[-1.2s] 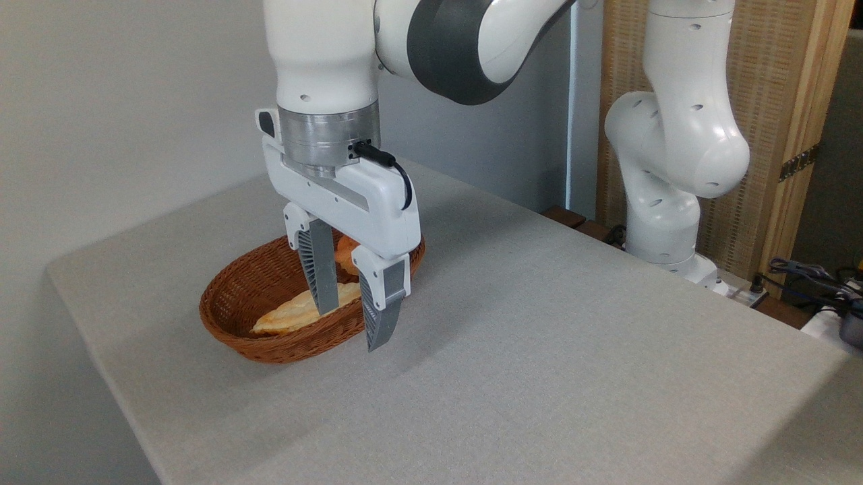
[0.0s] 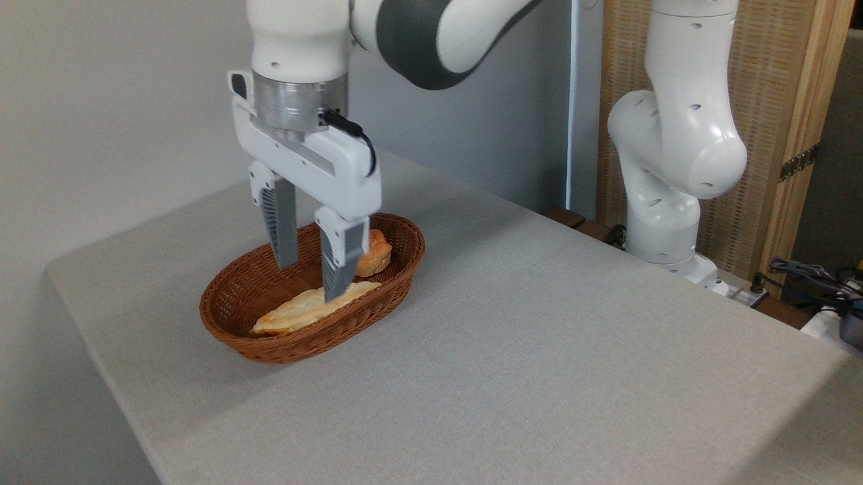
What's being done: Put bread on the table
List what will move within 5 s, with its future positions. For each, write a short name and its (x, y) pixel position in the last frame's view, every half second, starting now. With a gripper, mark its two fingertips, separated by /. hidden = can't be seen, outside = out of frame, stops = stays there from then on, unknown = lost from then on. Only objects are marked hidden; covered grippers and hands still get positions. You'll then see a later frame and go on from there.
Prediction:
round orange bread bun: (361, 252) (361, 252) (361, 252) (361, 252) (361, 252) (361, 249) (361, 245) (358, 245) (344, 237) (354, 268) (386, 329)
robot gripper: (286, 265)/(330, 300) (316, 235)/(349, 262) (337, 226)/(363, 250) (344, 229)/(368, 252) (347, 231)/(369, 255) (353, 237)/(371, 262) (357, 240)/(372, 265) (355, 240)/(367, 260) (337, 232)/(351, 247) (338, 248)/(360, 266) (358, 283)/(388, 310)

